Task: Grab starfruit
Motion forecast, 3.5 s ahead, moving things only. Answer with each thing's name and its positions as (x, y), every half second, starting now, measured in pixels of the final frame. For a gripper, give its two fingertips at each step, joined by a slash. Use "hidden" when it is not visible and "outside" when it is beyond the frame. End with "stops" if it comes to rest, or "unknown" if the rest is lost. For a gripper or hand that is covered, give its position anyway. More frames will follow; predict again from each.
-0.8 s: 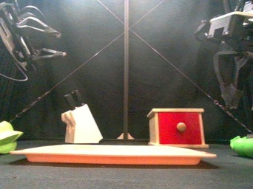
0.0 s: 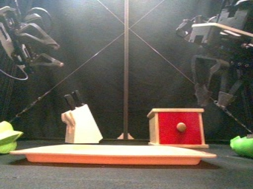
left gripper: (59, 47)/(63, 65) (45, 61)/(45, 79) (13, 68)/(8, 82) (6, 82)/(12, 89) (0, 100)/(14, 101) (0, 123)/(6, 125) (0, 129)/(5, 130) (0, 132)/(5, 133)
right gripper: (203, 106)/(222, 107) (195, 103)/(212, 104) (211, 108)/(226, 108) (211, 108)/(227, 108) (212, 108)/(228, 109) stops

